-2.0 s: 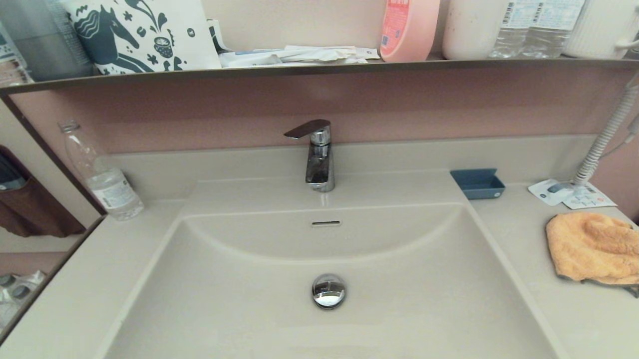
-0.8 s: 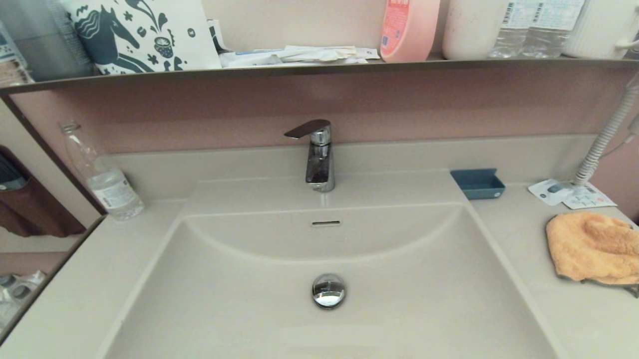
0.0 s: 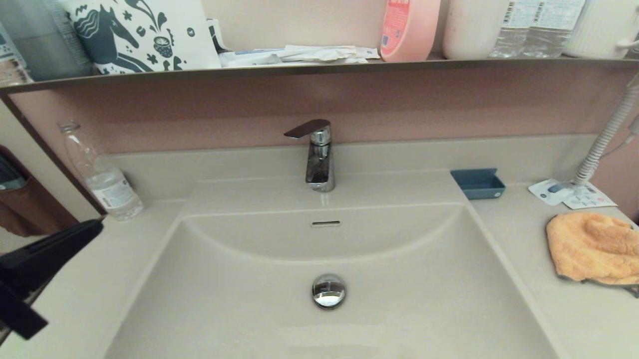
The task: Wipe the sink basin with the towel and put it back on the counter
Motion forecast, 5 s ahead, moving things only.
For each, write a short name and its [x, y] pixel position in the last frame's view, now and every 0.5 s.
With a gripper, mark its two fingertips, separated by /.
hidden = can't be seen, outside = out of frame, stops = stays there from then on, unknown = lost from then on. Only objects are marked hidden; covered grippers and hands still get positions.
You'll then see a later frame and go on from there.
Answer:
robot's left gripper: [105, 228]/[106, 228] [218, 184]/[219, 184] [281, 158]/[282, 158] [296, 151]/[297, 152] [296, 131]/[297, 131] [291, 115]/[292, 115] [290, 110]/[291, 110] [302, 95]/[303, 95] [308, 104]/[309, 105] [309, 122]/[310, 122] [304, 131]/[305, 131]

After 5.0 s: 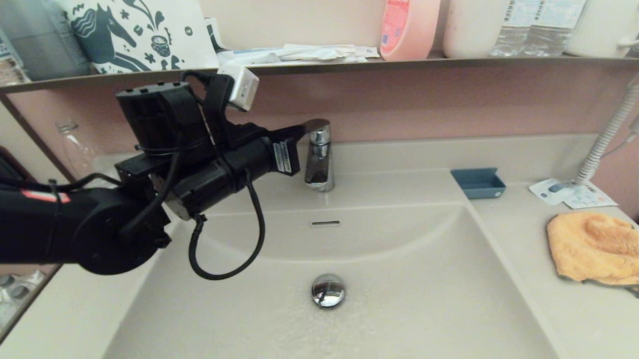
robot's left gripper: [304, 131]/[305, 131] [263, 162]/[264, 163] [158, 193]/[159, 194] outside outside outside stops

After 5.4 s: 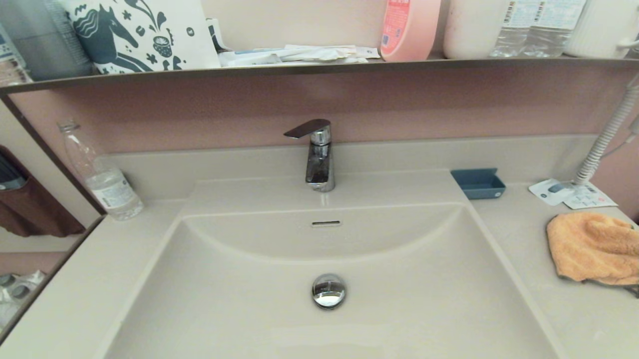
orange towel: [599, 248] [599, 248] [599, 248] [599, 248] [597, 247] [610, 233] [585, 182] [532, 177] [468, 249] [413, 325] [385, 331]
robot's right gripper: outside [636, 248]/outside [610, 238]/outside [595, 247]/outside [614, 243]/[616, 243] outside outside [568, 114]/[569, 114] [451, 206]/[453, 206] [423, 312]/[425, 312] [395, 343]/[396, 342]

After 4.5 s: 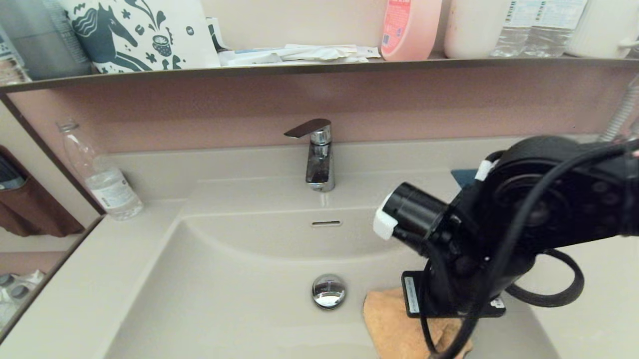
orange towel: [413, 324] [389, 331] [334, 330] [274, 325] [262, 299] [299, 293] [350, 308] [402, 322] [384, 339] [297, 336] [260, 297]
robot's right gripper: [422, 308]/[423, 308] [398, 341]/[399, 341] [342, 346]/[343, 346] [277, 339]/[278, 339] [277, 292]/[278, 291] [313, 280]/[314, 280] [372, 285]/[373, 284] [442, 312]/[443, 312] outside [322, 354]/[323, 353] [279, 309]/[280, 309]

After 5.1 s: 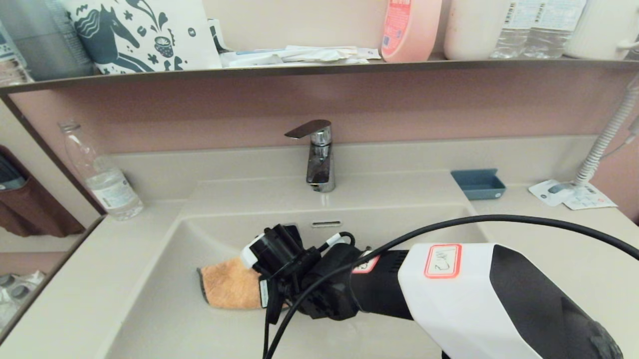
orange towel: [254, 285] [318, 286] [382, 288] [414, 324] [351, 338] [311, 342] [342, 334] [338, 317] [312, 293] [285, 269] [291, 268]
robot's right gripper: [290, 292]/[291, 292] [334, 281]/[335, 281] [407, 286]/[408, 286] [453, 341]/[454, 340] [345, 342]/[346, 341] [280, 321]/[282, 321] [354, 311]/[355, 310] [339, 268]/[340, 267] [286, 231]/[287, 230] [280, 213]/[281, 212] [299, 218]/[300, 217]

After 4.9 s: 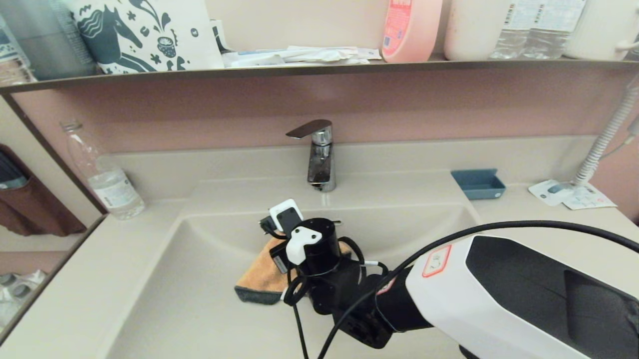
orange towel: [289, 268] [304, 265] [336, 255] [381, 251] [397, 252] [410, 254] [411, 257] [372, 266] [362, 271] [375, 266] [405, 257]
robot's right gripper: [296, 217]/[297, 216] [319, 222]/[319, 221] [351, 221]/[352, 221] [394, 214]/[395, 213] [432, 203]/[433, 203] [452, 207]/[453, 206] [414, 214]/[415, 213] [356, 219]/[357, 218] [331, 223]/[332, 222] [378, 218]/[378, 218] [450, 206]/[451, 205]

